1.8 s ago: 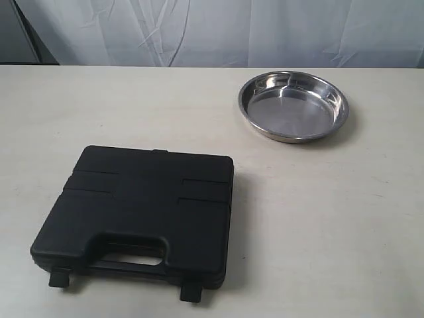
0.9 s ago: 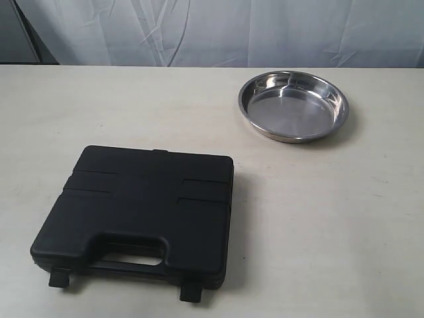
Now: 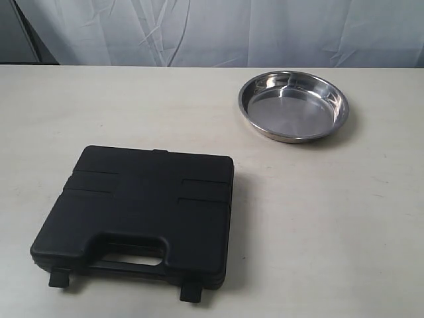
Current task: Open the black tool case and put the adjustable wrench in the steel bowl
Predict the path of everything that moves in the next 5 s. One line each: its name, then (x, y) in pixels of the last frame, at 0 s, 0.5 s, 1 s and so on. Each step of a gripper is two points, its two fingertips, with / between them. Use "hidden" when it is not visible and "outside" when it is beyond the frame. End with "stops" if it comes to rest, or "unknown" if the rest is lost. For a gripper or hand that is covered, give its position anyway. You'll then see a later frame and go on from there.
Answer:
robot's right gripper: outside outside (230, 175)/(230, 175) (122, 297)/(125, 284) (126, 314)/(133, 274) (130, 284)/(130, 284) (131, 285)/(131, 282) (128, 307)/(134, 270) (132, 292)/(135, 277) (133, 293)/(135, 277) (128, 288)/(130, 274)

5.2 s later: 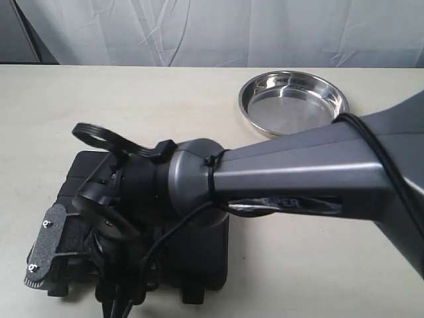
black tool case: (134, 221) (135, 219) (136, 218) (138, 212) (141, 205) (142, 204) (142, 205) (142, 205) (142, 206) (142, 207) (143, 209)
robot's right gripper: (123, 298)/(129, 258) (123, 285)/(125, 269) (128, 295)/(132, 263) (134, 299)/(139, 252) (143, 283)/(146, 237) (147, 247)/(147, 244) (138, 272)/(143, 240) (143, 276)/(146, 251) (146, 269)/(147, 254) (143, 264)/(145, 250) (143, 276)/(146, 261)

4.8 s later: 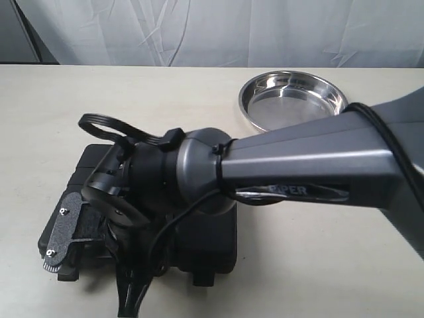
black tool case: (142, 208) (144, 211) (144, 211) (145, 210) (146, 210) (146, 210) (146, 202) (144, 190) (137, 186) (134, 174) (134, 179)
adjustable wrench with black handle: hidden hidden hidden hidden hidden hidden hidden hidden (153, 217) (142, 210) (141, 210)
robot's right gripper: (141, 270)/(144, 255) (143, 276)/(146, 261) (141, 274)/(143, 261) (141, 272)/(143, 258) (142, 275)/(144, 261) (140, 273)/(142, 260) (137, 257)/(139, 243) (132, 180)/(133, 167) (118, 137)/(120, 126) (127, 76)/(129, 67) (137, 58)/(138, 55)

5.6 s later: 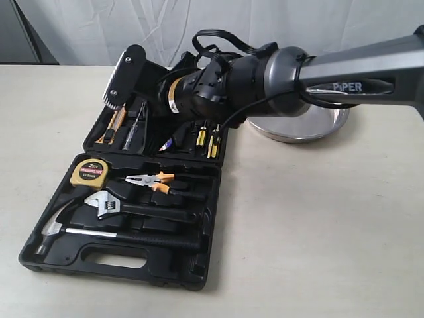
adjustable wrench with black handle: (138, 209) (138, 209) (138, 209) (138, 209) (138, 209) (139, 208) (142, 207) (138, 196) (150, 166) (238, 117) (291, 92)
robot's right gripper: (150, 112)/(150, 112) (164, 106)/(164, 106) (132, 182)/(132, 182) (114, 222)/(127, 199) (131, 229)/(140, 209) (136, 228)/(145, 206) (139, 221)/(145, 206) (132, 212)/(139, 198) (141, 177)/(149, 163) (249, 95)/(260, 89) (282, 90)/(292, 84)

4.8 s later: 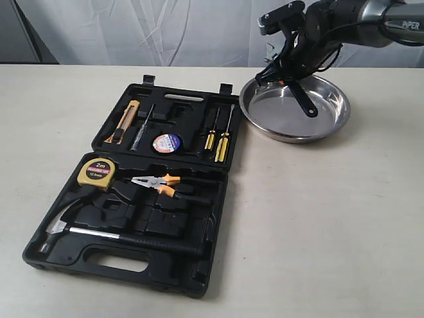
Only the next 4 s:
adjustable wrench with black handle: (291, 88) (291, 97) (290, 106) (290, 111) stops
robot's right gripper: (281, 80)/(292, 74) (284, 106)/(294, 101) (299, 78)/(300, 78) (341, 87)/(341, 87) (403, 146)/(403, 146) outside outside stops

